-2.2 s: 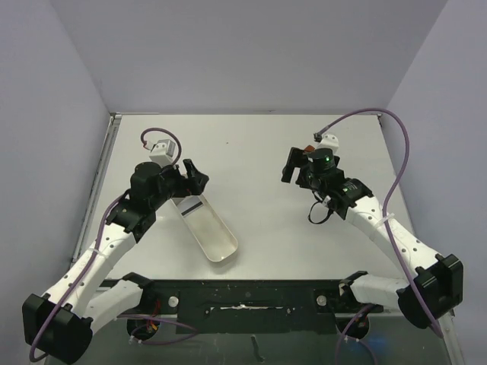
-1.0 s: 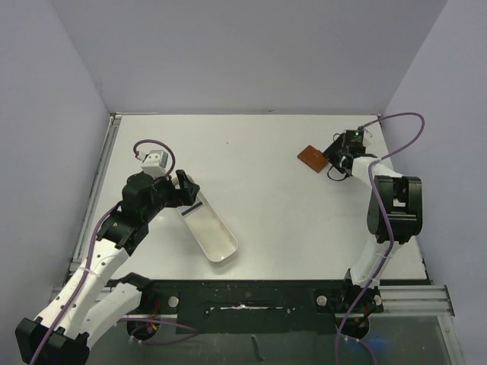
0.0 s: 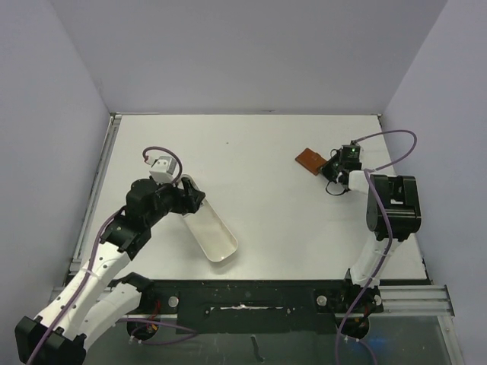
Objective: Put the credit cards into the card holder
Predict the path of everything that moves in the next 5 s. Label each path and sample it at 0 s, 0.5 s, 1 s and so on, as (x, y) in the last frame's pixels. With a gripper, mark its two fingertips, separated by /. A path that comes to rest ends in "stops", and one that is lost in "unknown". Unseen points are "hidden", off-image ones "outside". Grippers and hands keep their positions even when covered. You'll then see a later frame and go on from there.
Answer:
brown leather card holder: (311, 161) (299, 176) (288, 180) (279, 188) hidden hidden (272, 190) (278, 194) (285, 200) (284, 203) (282, 206)
robot's left gripper: (186, 190)/(203, 193) (214, 184)/(228, 195) (254, 189)/(261, 211) (268, 185)/(275, 205) (271, 188)/(275, 200) (275, 201)/(275, 201) (271, 185)/(271, 185) (277, 191)/(277, 191) (282, 196)/(282, 196) (281, 198)/(281, 198) (278, 202)/(278, 202)
robot's right gripper: (318, 170)/(318, 170) (309, 182)/(309, 182) (296, 184)/(296, 184) (284, 194)/(284, 194) (284, 197)/(284, 197) (289, 195)/(294, 198) (296, 196)/(308, 200) (290, 202)/(297, 203) (287, 199)/(294, 200) (291, 204)/(291, 204) (298, 212)/(298, 212)

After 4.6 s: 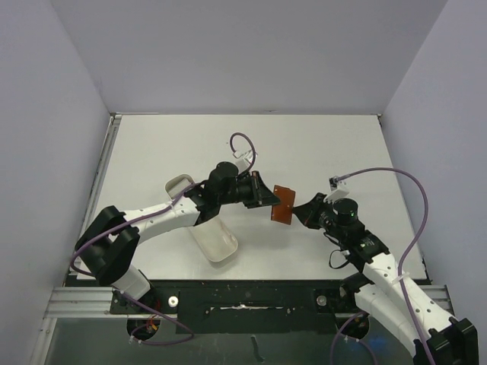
brown leather card holder: (283, 205) (281, 207) (280, 217) (278, 221) (276, 216) (276, 215) (280, 217) (284, 220) (282, 219) (280, 215) (279, 214)
robot's left gripper: (280, 200)/(280, 200) (277, 202)/(277, 202) (271, 210)/(273, 210) (263, 203)/(272, 202) (259, 208)/(268, 207) (256, 202)/(265, 201) (258, 205)/(267, 204) (272, 215)/(281, 215) (273, 218)/(282, 219) (261, 205)/(270, 205) (253, 200)/(262, 199)
robot's right gripper: (293, 209)/(293, 209) (299, 213)/(299, 213) (296, 221)/(296, 221) (294, 224)/(294, 224) (287, 214)/(287, 214) (283, 212)/(283, 212) (294, 217)/(294, 217) (296, 222)/(296, 222) (295, 220)/(295, 220) (289, 215)/(289, 215) (286, 201)/(286, 201)

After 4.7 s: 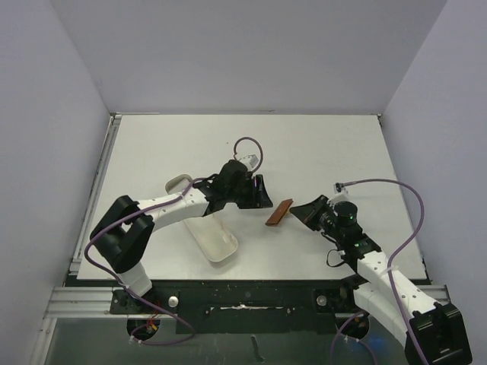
brown leather card holder: (279, 213) (279, 214) (279, 216) (280, 216) (281, 216) (281, 216) (275, 213) (269, 212) (270, 215) (272, 217) (272, 218)
robot's left gripper: (262, 204)/(271, 204) (253, 201)/(262, 200) (261, 203)/(269, 203) (264, 204)/(273, 205) (264, 211)/(272, 212) (272, 212)/(272, 212) (265, 207)/(265, 207) (257, 208)/(258, 208) (260, 210)/(262, 210) (261, 212)/(262, 212) (263, 212)/(264, 212)
robot's right gripper: (291, 209)/(291, 209) (285, 203)/(285, 203) (300, 219)/(300, 219) (306, 229)/(306, 229) (308, 230)/(308, 230) (309, 231)/(309, 231) (298, 209)/(304, 213) (275, 200)/(280, 203) (271, 211)/(275, 213) (271, 212)/(275, 214) (272, 215)/(275, 217)

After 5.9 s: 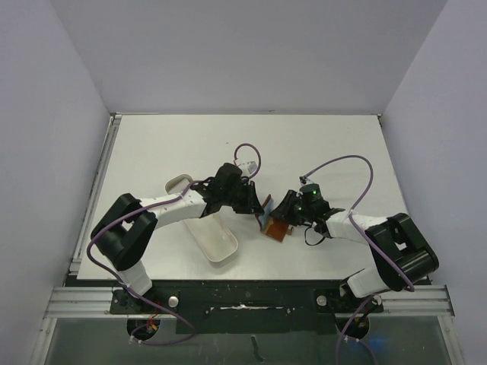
brown leather card holder: (273, 220) (270, 216) (269, 215) (269, 215) (269, 215) (268, 215) (267, 214) (266, 213) stops
robot's left gripper: (263, 212)/(263, 212) (259, 208)/(259, 208) (259, 208)/(259, 208) (259, 208)/(259, 208) (258, 209)/(258, 209) (258, 209)/(258, 209) (259, 208)/(259, 208) (255, 207)/(258, 206) (228, 187)/(237, 186) (189, 173)/(200, 177) (179, 187)/(189, 193)
robot's right gripper: (271, 214)/(274, 216) (269, 201)/(278, 207) (265, 202)/(274, 209) (262, 203)/(270, 210) (263, 206)/(271, 213) (278, 209)/(289, 215) (276, 203)/(281, 205) (266, 211)/(275, 216) (257, 204)/(270, 209) (252, 204)/(267, 209) (252, 204)/(267, 209)

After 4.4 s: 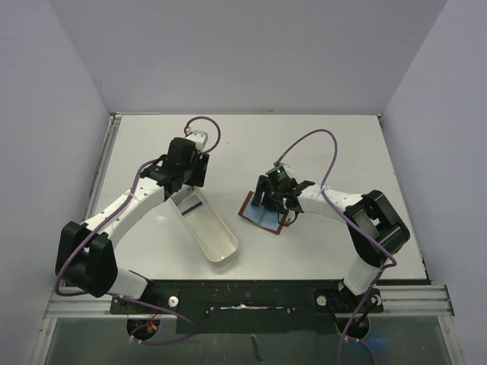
silver credit card: (183, 192) (183, 192) hidden hidden hidden hidden hidden (215, 185) (239, 188) (249, 198) (256, 206)
robot's left gripper: (191, 173)/(202, 176) (180, 186)/(190, 191) (174, 187)/(183, 194) (177, 188)/(181, 192) (178, 188)/(179, 189) (182, 188)/(182, 188) (187, 186)/(187, 186) (213, 184)/(213, 184) (240, 184)/(240, 184) (250, 198)/(250, 198) (251, 202)/(251, 202)
robot's right gripper: (253, 204)/(268, 209) (252, 204)/(267, 209) (252, 204)/(267, 209) (252, 204)/(267, 209) (252, 204)/(268, 209) (253, 205)/(268, 209) (253, 209)/(268, 211) (257, 211)/(270, 212) (264, 210)/(272, 212) (271, 215)/(278, 216) (276, 216)/(283, 218)

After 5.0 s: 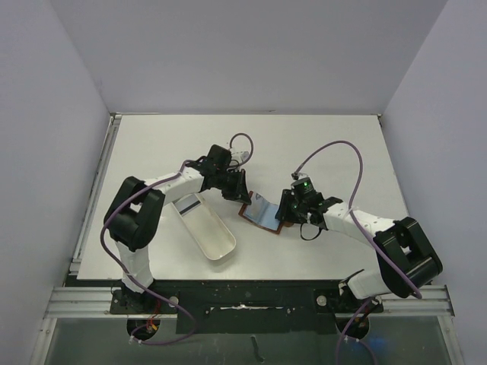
silver credit card: (256, 206) (257, 208) (259, 210) (259, 214) (258, 214) (258, 214) (262, 212) (264, 213) (266, 215) (269, 217) (271, 218)
robot's left gripper: (251, 202)/(251, 202) (252, 205)/(252, 205) (256, 207)/(256, 207) (254, 212)/(254, 212) (251, 212)/(251, 212) (253, 211)/(253, 211) (257, 209)/(257, 209) (260, 210)/(260, 210) (262, 212)/(262, 212) (263, 213)/(263, 213) (264, 216)/(266, 216)

